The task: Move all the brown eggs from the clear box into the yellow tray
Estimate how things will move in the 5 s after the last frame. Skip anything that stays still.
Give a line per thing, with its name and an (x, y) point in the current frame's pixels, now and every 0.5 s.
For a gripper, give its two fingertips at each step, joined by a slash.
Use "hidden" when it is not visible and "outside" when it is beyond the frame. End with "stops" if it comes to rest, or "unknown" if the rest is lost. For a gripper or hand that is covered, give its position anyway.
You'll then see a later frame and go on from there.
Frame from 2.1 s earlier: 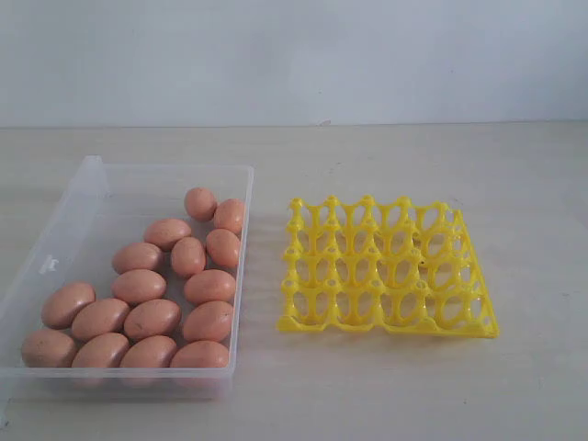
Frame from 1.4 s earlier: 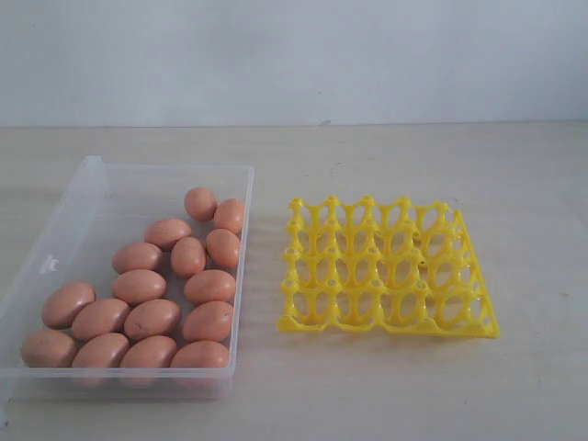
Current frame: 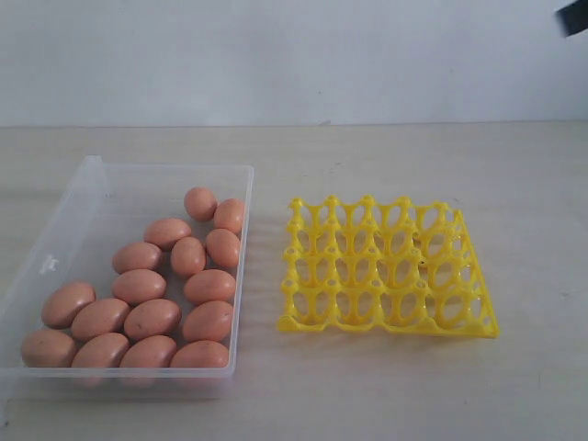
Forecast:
brown egg: (187, 257) (187, 257) (187, 257) (187, 257) (189, 259) (197, 264) (203, 253) (191, 199) (180, 145) (194, 101) (312, 97)
brown egg: (137, 258) (137, 258) (137, 258) (137, 258) (136, 259) (137, 262) (151, 264) (151, 259) (151, 254) (156, 249) (182, 240)
brown egg: (210, 287) (210, 287) (210, 287) (210, 287) (211, 287) (220, 290) (227, 291) (229, 293) (232, 296) stops
brown egg: (139, 287) (139, 287) (139, 287) (139, 287) (140, 287) (149, 287) (158, 289) (160, 289) stops
clear plastic box: (130, 277) (130, 277) (130, 277) (130, 277) (132, 278) (138, 279) (145, 280) (147, 281) (150, 282) stops
robot's right gripper: outside (207, 136)/(207, 136) (171, 230)/(189, 224) (164, 236)/(199, 219) (163, 242)/(199, 226) (169, 271)/(204, 254) (193, 285)/(220, 265) (160, 203)/(190, 185) (135, 129)/(171, 114) (139, 99)/(177, 82) (179, 86)/(223, 65)

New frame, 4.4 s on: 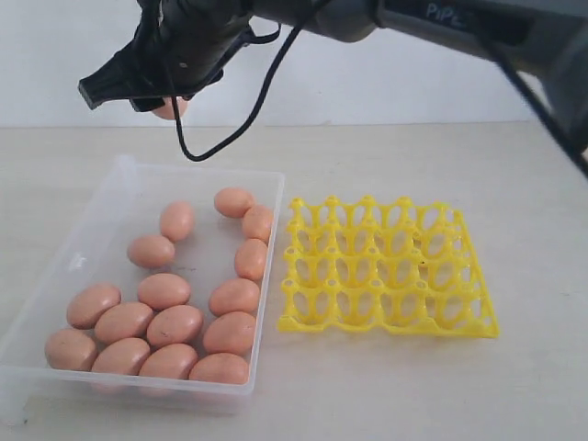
brown egg: (170, 102) (289, 98) (407, 94) (389, 117) (340, 150) (314, 188) (302, 192) (303, 195) (306, 207) stops
brown egg: (151, 251) (177, 242) (202, 233) (216, 234) (225, 237) stops
robot's right gripper: (136, 102)/(173, 86) (171, 93)/(213, 73) (359, 99)/(401, 87) (355, 95)/(387, 84) (314, 150)/(328, 140) (292, 190)/(307, 176) (281, 192)/(297, 178) (285, 199)/(302, 187) (279, 203)/(298, 190) (261, 133)/(280, 121) (196, 131)/(197, 131)

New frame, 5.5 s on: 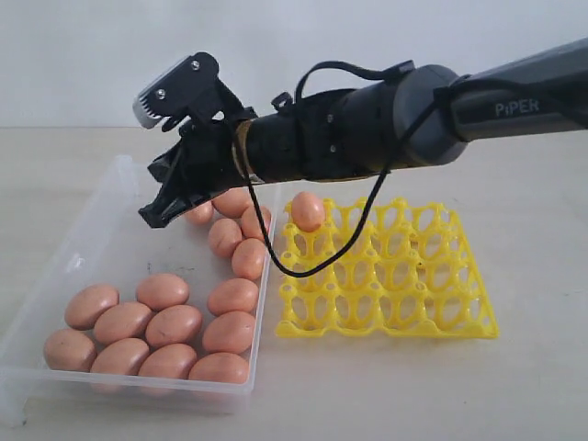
brown egg: (225, 237) (225, 237) (225, 237) (226, 240) (227, 243) (227, 239) (223, 227) hidden (374, 118) (369, 146) (365, 175)
brown egg: (162, 290) (162, 290) (162, 290) (165, 290) (168, 290) (172, 287) (175, 282) (170, 286) (168, 289) (171, 286) (174, 282)
robot's right gripper: (154, 168)/(154, 168) (205, 119)/(205, 119) (264, 180)/(264, 180) (208, 209)/(217, 207) (203, 223)/(239, 213) (209, 254)/(243, 240) (202, 242)/(230, 227) (195, 161)/(228, 147) (341, 129)/(377, 120) (360, 156)/(381, 146) (345, 184)/(362, 174)

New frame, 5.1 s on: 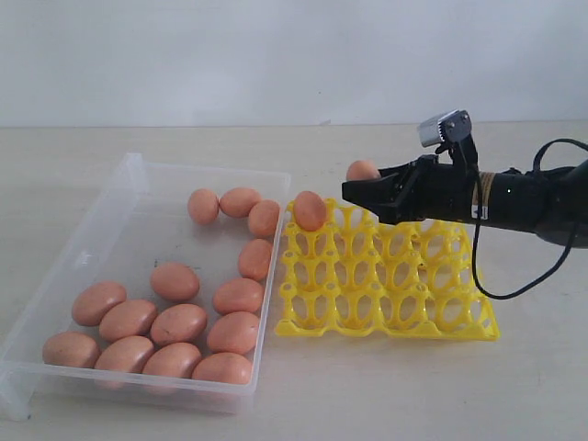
brown egg: (364, 181) (341, 193) (342, 194) (340, 196) (338, 198) (341, 201) (344, 204) stops
robot's right gripper: (345, 188)/(362, 178) (323, 202)/(341, 191) (324, 203)/(343, 192) (328, 207)/(346, 196) (319, 209)/(338, 197) (320, 209)/(343, 197) (324, 160)/(355, 145) (247, 161)/(247, 161) (250, 130)/(250, 130) (237, 260)/(237, 260) (204, 294)/(206, 247)

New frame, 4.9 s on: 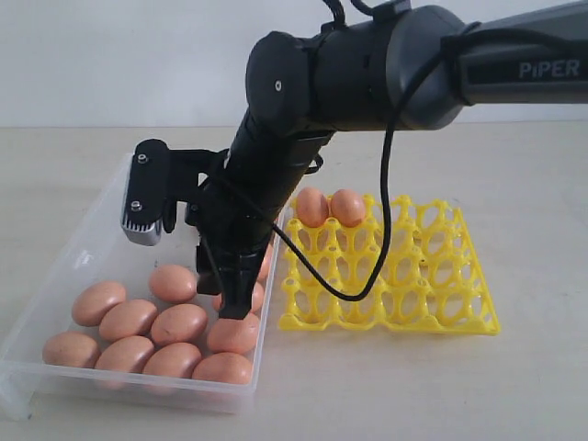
brown egg: (238, 297) (238, 297) hidden hidden hidden (299, 141) (402, 161) (399, 194) (377, 200) (375, 204) (380, 207)
robot's right gripper: (203, 291)/(204, 260) (221, 310)/(223, 262) (227, 322)/(229, 275) (220, 311)/(229, 275) (188, 234)/(209, 201) (235, 162)/(270, 139) (405, 136)/(435, 124) (381, 188)/(400, 178) (357, 198)/(376, 186) (358, 200)/(378, 190) (358, 178)/(382, 169)

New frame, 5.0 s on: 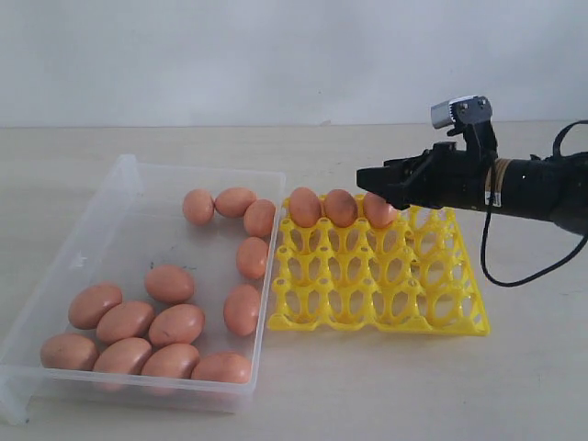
brown egg: (169, 284) (169, 284) (169, 284) (169, 284) (169, 284) (168, 284) (162, 253) (154, 214) (163, 201) (182, 204) (202, 208)
robot's right gripper: (358, 178)/(382, 169) (366, 147)/(392, 140) (271, 174)/(293, 162) (204, 212)/(235, 190) (215, 212)/(247, 193) (166, 258)/(187, 228) (150, 294)/(166, 258) (147, 249)/(170, 218) (131, 213)/(159, 186) (170, 211)/(197, 186) (206, 229)/(231, 204)

